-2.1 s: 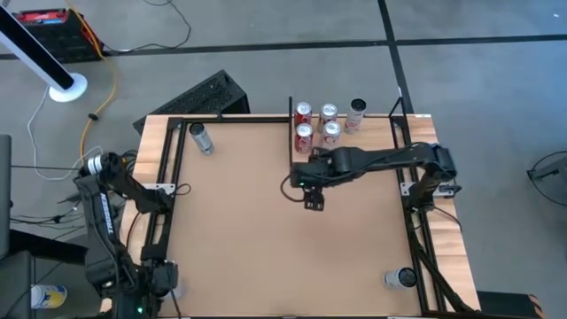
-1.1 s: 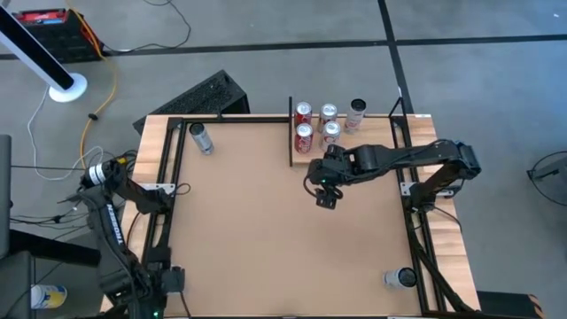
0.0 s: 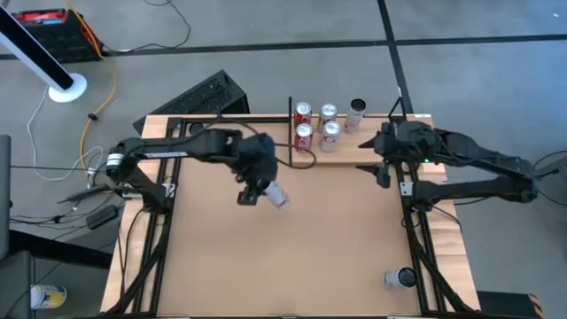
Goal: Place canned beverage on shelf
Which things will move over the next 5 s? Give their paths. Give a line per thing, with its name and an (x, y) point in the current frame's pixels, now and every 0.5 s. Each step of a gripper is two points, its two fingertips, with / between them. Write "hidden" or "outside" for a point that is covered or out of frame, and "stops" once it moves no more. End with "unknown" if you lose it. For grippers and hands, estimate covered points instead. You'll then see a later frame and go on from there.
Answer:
robot's left gripper: (270, 179)/(267, 193) (289, 182)/(283, 195) (290, 181)/(281, 197) (282, 179)/(274, 195) (264, 168)/(260, 186) (238, 129)/(242, 150) (244, 142)/(249, 161) (243, 146)/(248, 165) (244, 149)/(248, 168) stops
robot's right gripper: (356, 168)/(358, 148) (355, 170)/(358, 151) (355, 170)/(358, 151) (355, 170)/(357, 151) (355, 170)/(357, 151) (337, 180)/(335, 160) (299, 195)/(291, 176) (282, 201)/(271, 185) (277, 197)/(268, 181) (279, 199)/(269, 183) (282, 203)/(271, 188)

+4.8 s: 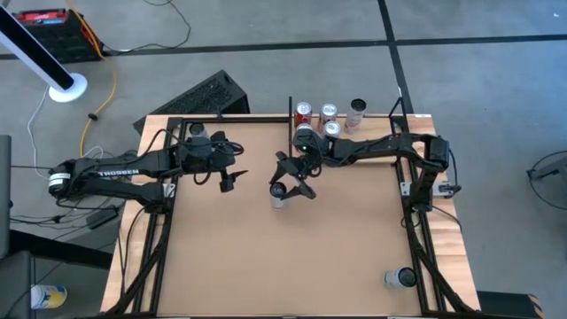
white and pink slim can: (278, 196) (278, 196) (277, 196) (319, 168) (353, 138) (355, 133) stops
robot's right gripper: (280, 200)/(270, 185) (280, 203)/(270, 187) (277, 200)/(270, 187) (310, 186)/(304, 170) (351, 138)/(355, 122) (349, 129)/(355, 118) (348, 128)/(354, 118) (348, 129)/(356, 116) (347, 126)/(356, 112) (357, 139)/(362, 123) (364, 150)/(369, 142)

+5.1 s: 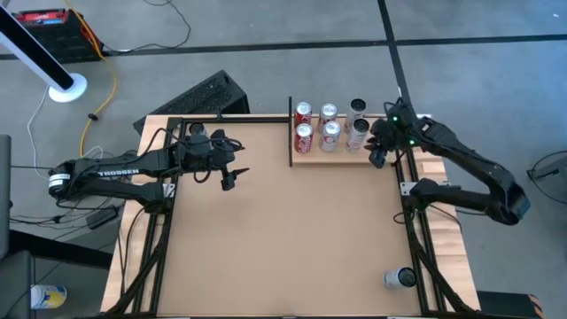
white and blue slim can: (201, 139) (201, 139) (201, 139) (201, 139) (201, 139) (201, 139) (231, 170) (269, 208) (280, 215) (283, 222) (281, 220)
robot's left gripper: (245, 149)/(250, 168) (245, 149)/(249, 168) (238, 139)/(246, 157) (196, 119)/(212, 128) (193, 122)/(208, 131) (196, 128)/(210, 136) (233, 155)/(235, 167) (274, 197)/(265, 212) (291, 210)/(278, 221) (294, 218)/(279, 228) (297, 216)/(277, 229)
robot's right gripper: (364, 148)/(367, 142) (363, 140)/(363, 140) (355, 155)/(355, 153) (348, 168)/(348, 167) (348, 167)/(348, 167) (348, 167)/(348, 167) (348, 168)/(348, 167) (347, 168)/(347, 167) (346, 173)/(346, 172) stops

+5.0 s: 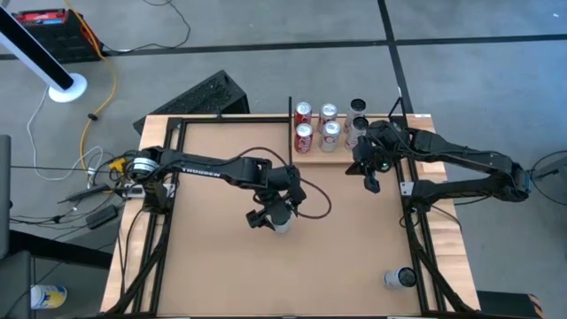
robot's left gripper: (297, 216)/(277, 229) (287, 204)/(268, 219) (242, 191)/(234, 211) (234, 177)/(232, 195) stops
robot's right gripper: (346, 174)/(346, 173) (346, 174)/(346, 173) (336, 185)/(335, 184) (301, 212)/(297, 206) (283, 228)/(272, 214) (280, 226)/(269, 212) (283, 226)/(273, 211) (282, 225)/(272, 210) (282, 225)/(272, 210) (281, 222)/(273, 206) (276, 216)/(275, 199)

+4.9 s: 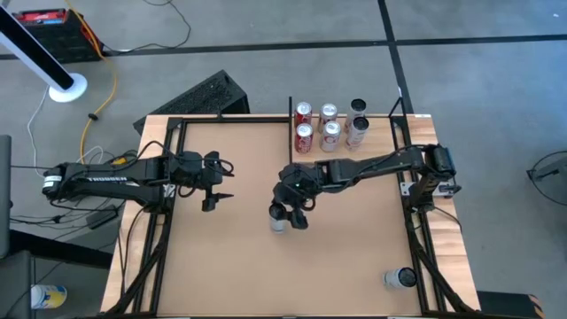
robot's right gripper: (277, 217)/(274, 200) (273, 211)/(276, 196) (271, 218)/(274, 202) (262, 208)/(261, 189) (261, 202)/(253, 183) (258, 211)/(252, 190) (266, 215)/(261, 188) (276, 226)/(269, 201) (278, 233)/(269, 210) (276, 232)/(266, 209) (273, 232)/(265, 210)

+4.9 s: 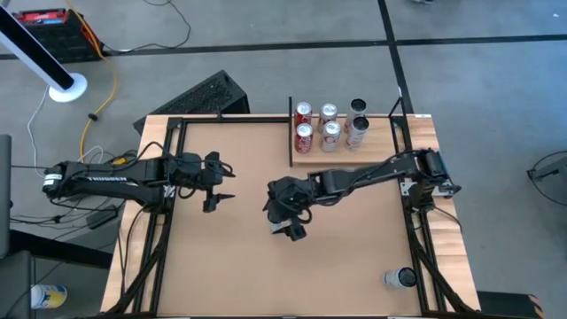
white and blue slim can: (276, 220) (276, 220) (276, 220) (281, 219) (319, 194) (358, 168) (382, 143) (384, 136) stops
robot's left gripper: (236, 177)/(235, 195) (236, 177)/(235, 195) (236, 178)/(235, 196) (236, 179)/(235, 197) (232, 176)/(232, 194) (238, 164)/(240, 182) stops
robot's right gripper: (273, 233)/(265, 210) (274, 229)/(267, 206) (273, 230)/(268, 208) (278, 226)/(273, 210) (320, 206)/(319, 190) (362, 165)/(368, 151) (374, 142)/(383, 130) (374, 135)/(383, 124) (373, 137)/(386, 121) (374, 125)/(389, 109) (383, 142)/(396, 131)

